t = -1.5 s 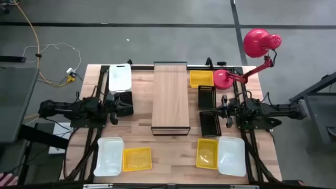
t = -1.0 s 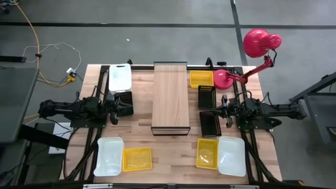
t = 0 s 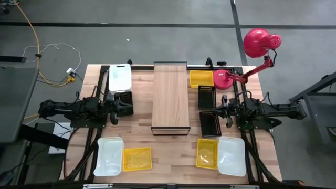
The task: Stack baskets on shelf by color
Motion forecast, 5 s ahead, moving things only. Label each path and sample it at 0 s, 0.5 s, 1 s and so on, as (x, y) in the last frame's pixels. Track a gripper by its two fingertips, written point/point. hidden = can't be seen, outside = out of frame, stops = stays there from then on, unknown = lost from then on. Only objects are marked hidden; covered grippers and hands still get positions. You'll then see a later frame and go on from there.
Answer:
robot's left gripper: (132, 107)/(132, 107) (132, 107)/(132, 107) (132, 107)/(132, 107) (132, 107)/(132, 107) (132, 107)/(132, 107) (132, 107)/(132, 107) (132, 107)/(132, 107) (126, 101)/(126, 101) (126, 86)/(125, 87) (129, 94)/(136, 95) (131, 111)/(135, 116)

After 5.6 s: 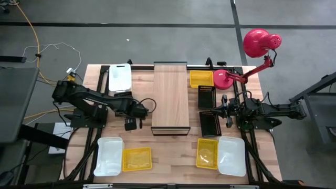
black mesh basket: (124, 104) (124, 104) (125, 101) (140, 82) (166, 101) (173, 113) (173, 115) stops
robot's left gripper: (131, 111)/(132, 118) (127, 110)/(128, 117) (128, 113)/(128, 114) (133, 92)/(133, 92) (157, 111)/(157, 111) (160, 120)/(160, 120) (159, 119)/(159, 119) (160, 121)/(158, 121) (162, 118)/(156, 119) (155, 92)/(153, 99) (144, 100)/(143, 106)

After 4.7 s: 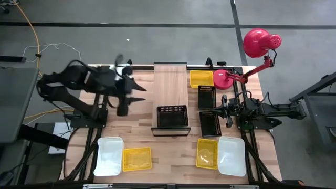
black mesh basket: (173, 116) (173, 116) (173, 116) (173, 116) (173, 116) (171, 114) (167, 116) (154, 118) (140, 120) (139, 123) (139, 123)
robot's left gripper: (146, 92)/(145, 100) (144, 98)/(143, 105) (140, 95)/(139, 101) (139, 94)/(138, 100) (139, 95)/(140, 100) (139, 93)/(139, 99) (138, 92)/(139, 97) (139, 92)/(140, 97) (138, 90)/(139, 96) (130, 108)/(132, 111) (127, 116)/(131, 116)
robot's right gripper: (210, 111)/(210, 111) (210, 110)/(210, 110) (222, 93)/(222, 93) (212, 102)/(212, 100) (217, 114)/(222, 111) (208, 117)/(209, 111) (206, 116)/(205, 111) (206, 113)/(207, 108) (208, 109)/(210, 104) stops

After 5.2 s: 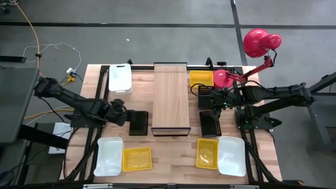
black mesh basket: (139, 123) (139, 123) (141, 123) (142, 122) (142, 122) (142, 122) (142, 122) (142, 122) (144, 120) (144, 118) (136, 106)
robot's left gripper: (129, 116)/(133, 116) (130, 119)/(136, 119) (134, 118)/(136, 118) (134, 114)/(134, 114) (131, 133)/(132, 135) (134, 129)/(136, 137) (128, 127)/(133, 133) (132, 127)/(136, 132) (135, 127)/(136, 130) (136, 127)/(136, 127) (126, 115)/(126, 115)

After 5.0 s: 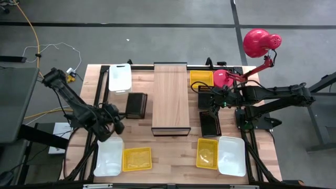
black mesh basket: (136, 106) (154, 77) (149, 82) (144, 88) (144, 88) (144, 88) (144, 88) (143, 86) (137, 76) (141, 77) (156, 97)
robot's left gripper: (126, 115)/(126, 115) (126, 100)/(126, 100) (128, 94)/(128, 94) (135, 96)/(135, 96) (137, 95)/(138, 103) (143, 97)/(143, 104) (142, 96)/(142, 100) (143, 97)/(143, 97) (136, 87)/(136, 87) (144, 91)/(144, 91) (154, 120)/(154, 120)
robot's right gripper: (206, 103)/(209, 99) (195, 102)/(197, 97) (194, 101)/(196, 96) (194, 101)/(196, 96) (194, 101)/(196, 96) (195, 99)/(197, 94) (195, 99)/(197, 94) (195, 99)/(197, 94) (196, 98)/(198, 93) (202, 91)/(205, 86) (203, 91)/(205, 86)

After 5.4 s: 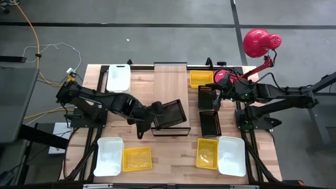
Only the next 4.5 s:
black mesh basket: (169, 114) (171, 115) stops
robot's left gripper: (154, 115)/(154, 115) (159, 109)/(159, 109) (159, 113)/(159, 113) (163, 114)/(160, 115) (161, 96)/(158, 100) (154, 101)/(154, 101) (138, 93)/(138, 93) (122, 82)/(122, 82) (125, 86)/(125, 86) (125, 86)/(125, 86)
robot's right gripper: (203, 91)/(205, 86) (203, 90)/(205, 85) (203, 90)/(205, 85) (203, 91)/(205, 85) (201, 96)/(203, 91) (197, 116)/(197, 116) (192, 118)/(192, 118) (189, 119)/(189, 119) (208, 104)/(208, 104) (210, 100)/(218, 100)

